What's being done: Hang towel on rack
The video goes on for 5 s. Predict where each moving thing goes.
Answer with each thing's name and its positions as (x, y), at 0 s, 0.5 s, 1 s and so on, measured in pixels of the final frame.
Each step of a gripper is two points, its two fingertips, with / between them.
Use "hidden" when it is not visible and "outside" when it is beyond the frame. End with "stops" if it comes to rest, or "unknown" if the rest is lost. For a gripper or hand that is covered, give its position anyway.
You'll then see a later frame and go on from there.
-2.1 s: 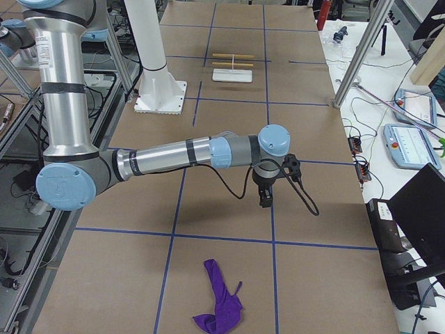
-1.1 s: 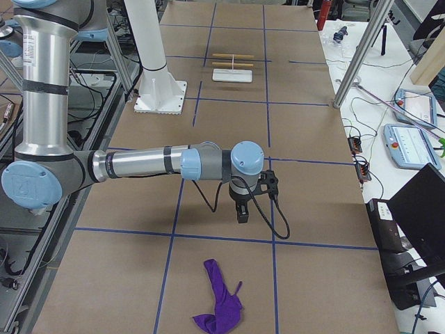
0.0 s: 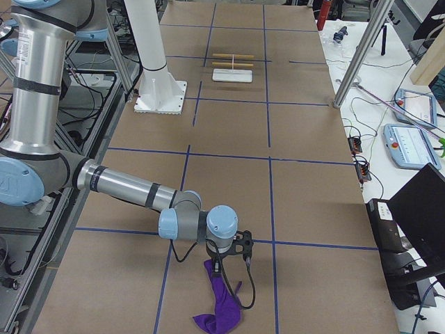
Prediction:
purple towel: (222, 303) (222, 303) (222, 303) (222, 303) (222, 303) (221, 299) (228, 276) (254, 191) (270, 126) (266, 101) (261, 76)
robot's left gripper: outside/(248, 2) outside/(247, 2) outside/(248, 2) outside/(248, 2) outside/(249, 1) outside/(249, 1) outside/(249, 1) outside (261, 1)/(263, 1) (260, 19)/(266, 18) (252, 34)/(262, 33)
robot's right gripper: (216, 247)/(215, 270) (215, 254)/(211, 274) (215, 252)/(208, 271) (213, 254)/(206, 273) (209, 263)/(206, 272) (211, 264)/(211, 264) (221, 230)/(220, 230) (249, 153)/(249, 153) (260, 74)/(260, 74) (252, 43)/(252, 43) (251, 34)/(250, 34)

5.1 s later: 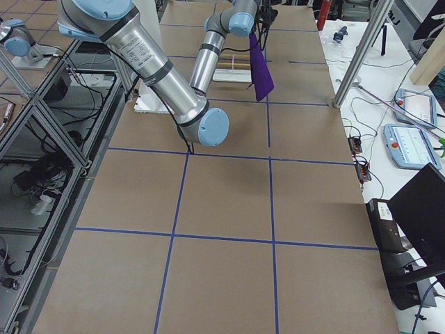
purple towel: (260, 72) (254, 71) (248, 69) (241, 68) (242, 68) (243, 68) (244, 68) (243, 66) (241, 64) (239, 65) (237, 66)
robot's left gripper: (251, 35)/(261, 34) (248, 38)/(260, 37) (244, 41)/(256, 40) (241, 43)/(252, 43) (241, 45)/(247, 45) (244, 46)/(244, 46) (244, 45)/(244, 45) (244, 45)/(244, 45) (240, 43)/(241, 43) (232, 38)/(232, 38) (229, 35)/(229, 35)
robot's right gripper: (251, 33)/(251, 33) (249, 32)/(249, 32) (245, 31)/(245, 31) (244, 31)/(244, 31) (244, 31)/(243, 31) (243, 31)/(243, 31) (241, 28)/(240, 33) (238, 23)/(234, 40) (232, 28)/(227, 46) (241, 38)/(235, 56) (243, 42)/(237, 60)

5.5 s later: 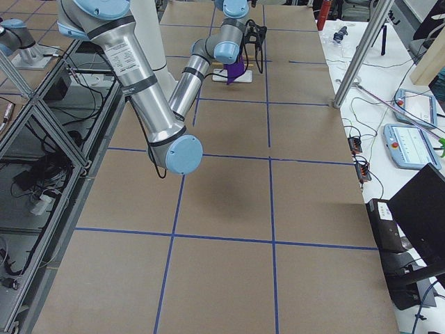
robot's left gripper: (232, 36)/(232, 36) (235, 37)/(235, 37) (240, 36)/(240, 36) (249, 21)/(246, 23) outside/(247, 5) outside stops
robot's right gripper: (244, 43)/(238, 62) (247, 46)/(240, 64) (256, 69)/(249, 88) (261, 114)/(257, 133) (258, 162)/(260, 182) (246, 184)/(250, 207) (238, 192)/(241, 215) (236, 191)/(238, 214) (239, 188)/(241, 211) (246, 187)/(249, 211) (245, 199)/(249, 223)

